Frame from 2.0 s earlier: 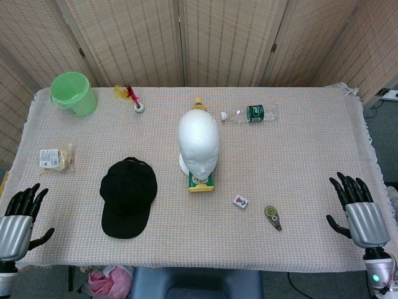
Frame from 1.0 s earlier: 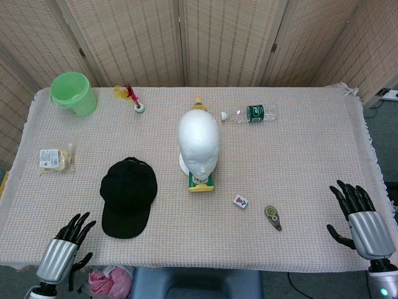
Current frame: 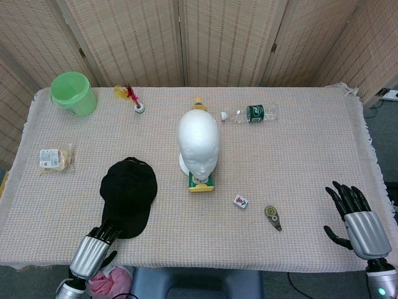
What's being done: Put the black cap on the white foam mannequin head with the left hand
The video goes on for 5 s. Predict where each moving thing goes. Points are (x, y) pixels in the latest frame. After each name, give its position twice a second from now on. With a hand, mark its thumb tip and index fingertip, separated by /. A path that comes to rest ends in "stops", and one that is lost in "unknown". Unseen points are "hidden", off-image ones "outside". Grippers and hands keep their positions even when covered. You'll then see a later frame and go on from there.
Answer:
black baseball cap: (128, 197) (128, 197) (128, 197) (129, 196) (129, 196) (129, 195) (127, 191) (123, 184) (96, 173) (88, 162) (93, 146)
left robot hand: (116, 252)/(121, 230) (116, 244)/(119, 226) (117, 239)/(118, 223) (119, 237)/(119, 221) (119, 236)/(118, 220) (118, 234)/(117, 219) (115, 230)/(114, 216) (106, 221)/(105, 209) (83, 213)/(80, 201) (74, 203)/(69, 191) (75, 191)/(72, 178)

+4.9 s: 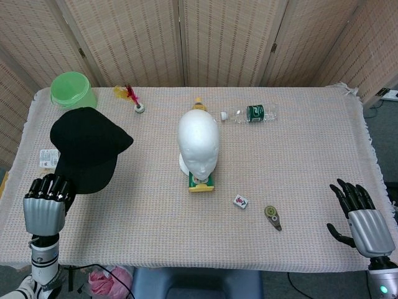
black baseball cap: (89, 149) (108, 134) (121, 119) (146, 115) (163, 114) (181, 120) (193, 133) (198, 140) (200, 141) (199, 144) (199, 145)
left robot hand: (73, 194)/(69, 181) (84, 178)/(81, 163) (97, 162)/(96, 146) (121, 156)/(122, 139) (140, 154)/(144, 138) (161, 158)/(166, 142) (176, 168)/(181, 154) (181, 174)/(186, 161) (184, 179)/(191, 164) (174, 184)/(182, 166) (156, 186)/(165, 164)
right robot hand: (328, 224)/(330, 184) (331, 222)/(334, 182) (334, 220)/(339, 180) (339, 218)/(344, 179) (341, 218)/(347, 178) (343, 218)/(350, 178) (346, 220)/(354, 179) (349, 220)/(357, 179) stops

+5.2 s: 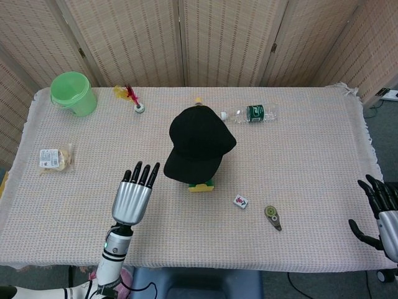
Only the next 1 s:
left robot hand: (149, 187)/(159, 163) (124, 186)/(124, 158) (95, 180)/(89, 148)

